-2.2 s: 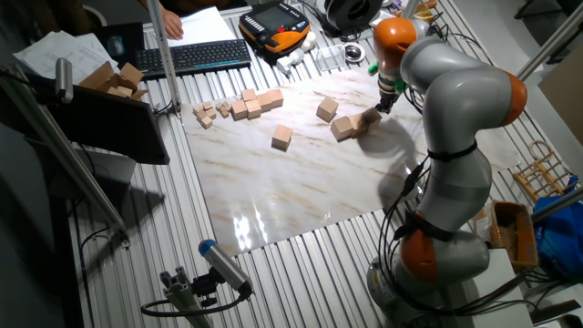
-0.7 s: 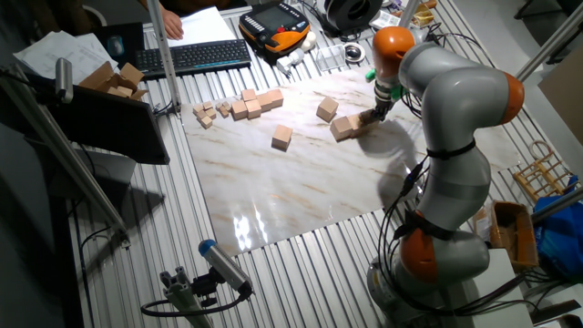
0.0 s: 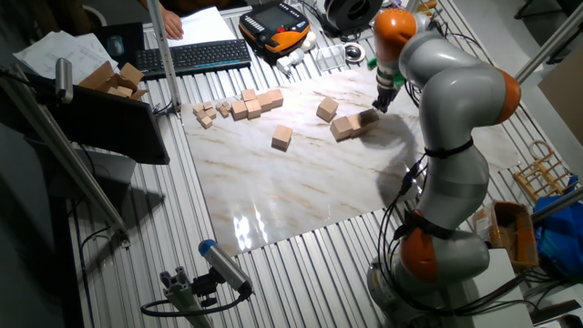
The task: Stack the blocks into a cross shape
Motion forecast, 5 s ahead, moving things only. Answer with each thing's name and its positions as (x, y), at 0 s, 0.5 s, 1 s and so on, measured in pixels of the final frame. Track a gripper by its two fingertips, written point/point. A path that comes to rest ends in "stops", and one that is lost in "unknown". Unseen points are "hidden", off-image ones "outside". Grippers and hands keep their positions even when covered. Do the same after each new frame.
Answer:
wooden block: (327, 109) (327, 109) (327, 109) (327, 109) (327, 109) (327, 109) (327, 109) (328, 109) (332, 109) (337, 107) (340, 106)
gripper: (381, 112)/(381, 112) (373, 106)/(373, 106) (363, 102)/(363, 102) (350, 113)/(350, 113) (344, 115)/(344, 115) (344, 115)/(344, 115) (329, 113)/(329, 113) (320, 114)/(320, 114) (317, 111)/(317, 111) (324, 106)/(324, 106) (328, 108)/(328, 108)

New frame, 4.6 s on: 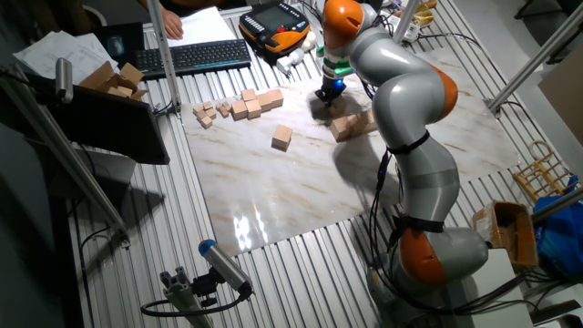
gripper: (325, 106)/(325, 106) (329, 108)/(329, 108) (334, 108)/(334, 108) (328, 101)/(328, 101) (327, 98)/(327, 98) (327, 98)/(327, 98) (327, 98)/(327, 98) (327, 98)/(327, 98) (327, 98)/(327, 98) (328, 92)/(328, 92) (334, 94)/(334, 94)

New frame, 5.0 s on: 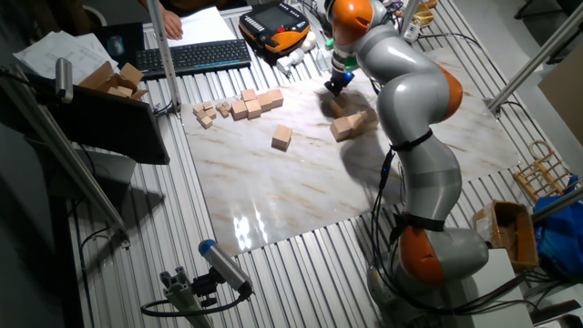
gripper: (334, 95)/(334, 95) (338, 100)/(338, 100) (340, 102)/(340, 102) (341, 102)/(341, 102) (339, 102)/(339, 102) (330, 100)/(330, 100) (328, 105)/(328, 105) (331, 106)/(331, 106) (332, 107)/(332, 107) (328, 105)/(328, 105) (321, 105)/(321, 105)

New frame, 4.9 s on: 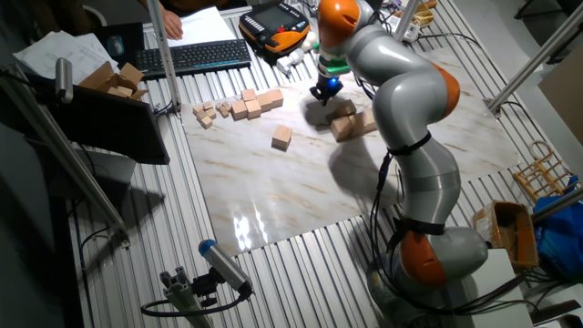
gripper: (322, 105)/(322, 105) (317, 106)/(317, 106) (319, 105)/(319, 105) (329, 106)/(329, 106) (334, 107)/(334, 107) (334, 98)/(334, 98) (336, 100)/(336, 100) (337, 103)/(337, 103) (337, 104)/(337, 104) (334, 101)/(334, 101) (325, 100)/(325, 100)

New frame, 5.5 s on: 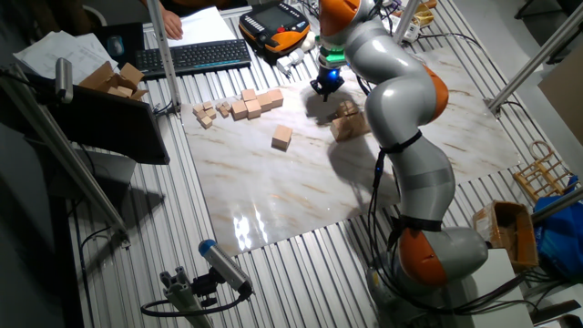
gripper: (322, 101)/(322, 101) (323, 101)/(323, 101) (323, 100)/(323, 100) (322, 101)/(322, 101) (311, 96)/(311, 96) (300, 105)/(300, 105) (290, 112)/(290, 112) stops

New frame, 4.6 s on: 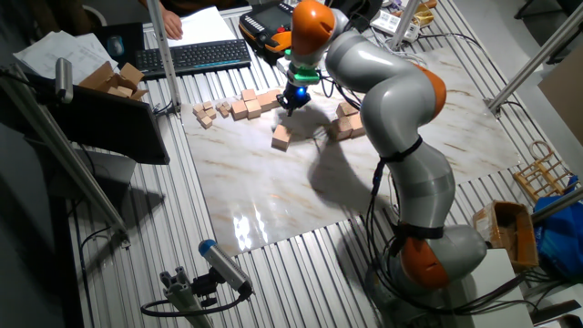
gripper: (288, 115)/(288, 115) (287, 116)/(287, 116) (275, 120)/(275, 120) (270, 124)/(270, 124) (273, 127)/(273, 127) stops

